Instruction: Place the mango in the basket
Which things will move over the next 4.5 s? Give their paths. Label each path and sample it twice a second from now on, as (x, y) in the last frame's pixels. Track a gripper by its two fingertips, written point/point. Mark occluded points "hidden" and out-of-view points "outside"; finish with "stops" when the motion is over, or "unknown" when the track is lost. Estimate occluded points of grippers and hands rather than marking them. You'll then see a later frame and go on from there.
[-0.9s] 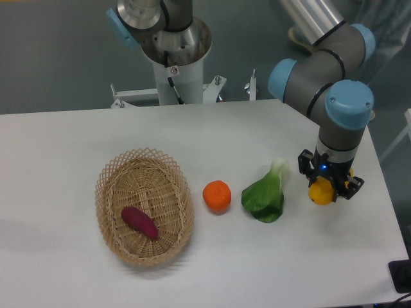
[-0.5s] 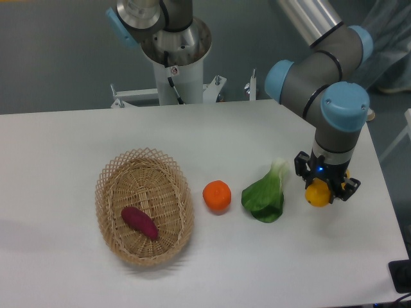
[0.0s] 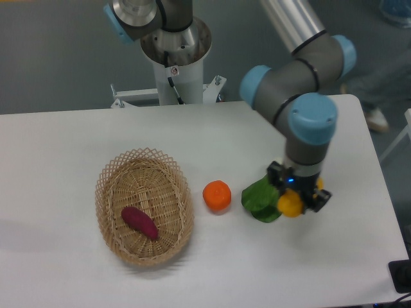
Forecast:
yellow mango: (300, 197) (232, 200) (171, 201) (150, 207) (150, 210) (160, 211) stops
gripper: (300, 207)/(289, 200) (226, 212)/(217, 203) (167, 211)/(158, 202) (146, 220)/(135, 211) (150, 221)/(129, 205) (152, 220)/(126, 201) (199, 216)/(168, 201) (280, 225)/(243, 210) (330, 205)/(295, 186) (353, 191)/(320, 170)

